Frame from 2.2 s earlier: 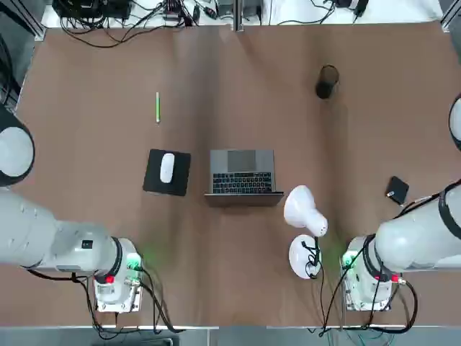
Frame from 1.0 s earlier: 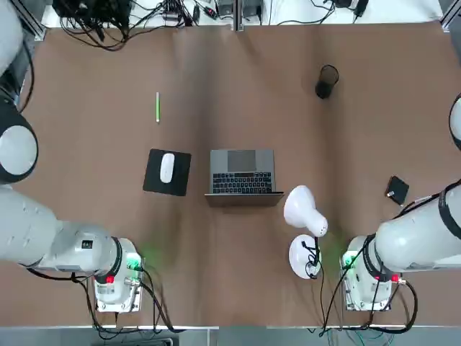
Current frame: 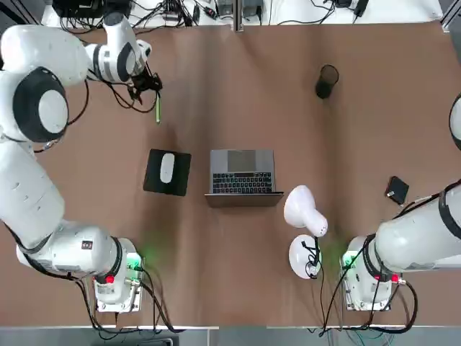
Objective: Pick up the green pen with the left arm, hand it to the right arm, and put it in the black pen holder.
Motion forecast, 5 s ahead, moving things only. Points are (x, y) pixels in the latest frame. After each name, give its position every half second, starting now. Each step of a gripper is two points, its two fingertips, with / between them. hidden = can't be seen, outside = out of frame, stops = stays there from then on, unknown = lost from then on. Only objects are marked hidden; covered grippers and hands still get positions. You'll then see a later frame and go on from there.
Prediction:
green pen: (158, 107) (158, 107) (158, 107) (158, 107) (158, 94) (164, 58) (178, 31) (196, 25) (213, 18) (221, 18) (229, 15)
left gripper: (141, 102)/(161, 97) (149, 115)/(166, 110) (152, 118)/(165, 115) (155, 121)/(162, 119) (157, 108)/(162, 106) (163, 74)/(168, 73) (174, 50)/(179, 50) (187, 43)/(191, 42) (200, 36)/(204, 34) (208, 36)/(212, 34) (216, 34)/(220, 31)

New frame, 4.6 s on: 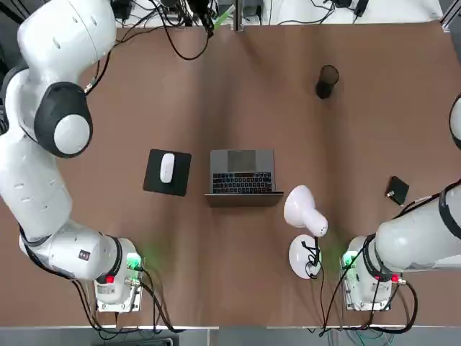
green pen: (223, 17) (231, 14) (240, 16) (245, 18) (247, 19) (249, 21) (252, 23) (252, 20) (253, 17) stops
left gripper: (210, 36)/(213, 33) (218, 33)/(221, 30) (227, 35)/(231, 32) (232, 37)/(236, 34) (234, 38)/(238, 34) (237, 40)/(241, 36) (240, 41)/(244, 37) (241, 38)/(245, 34) (241, 35)/(245, 32) stops

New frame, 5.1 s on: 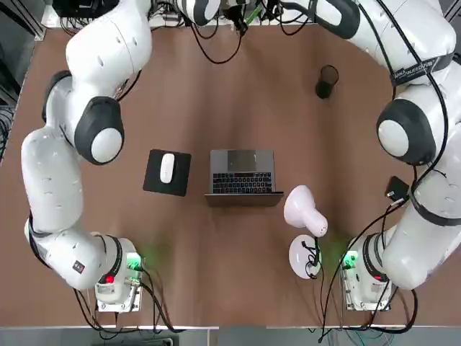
green pen: (254, 16) (254, 16) (254, 16) (253, 14) (268, 14) (304, 16) (328, 24) (332, 36) (331, 49) (329, 60) (327, 76)
left gripper: (242, 35)/(246, 31) (243, 35)/(247, 31) (243, 36)/(247, 32) (239, 38)/(245, 31) (210, 29)/(217, 23) outside outside outside outside outside outside
right gripper: (261, 17)/(258, 6) (261, 15)/(259, 7) (261, 13)/(259, 8) (261, 10)/(259, 6) (277, 5)/(274, 2) (309, 3)/(306, 1) (331, 10)/(327, 8) (334, 24)/(331, 21) (332, 39)/(330, 35) (330, 50)/(327, 46) (326, 56)/(324, 48)

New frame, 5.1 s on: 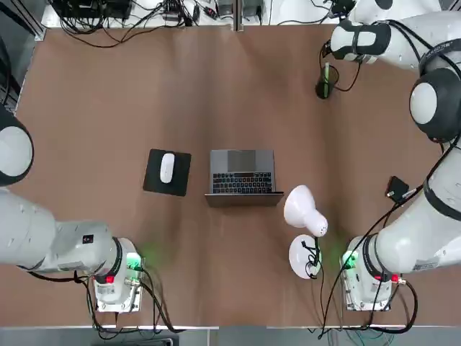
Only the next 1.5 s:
right gripper: (325, 57)/(323, 48) (323, 26)/(324, 14) outside outside

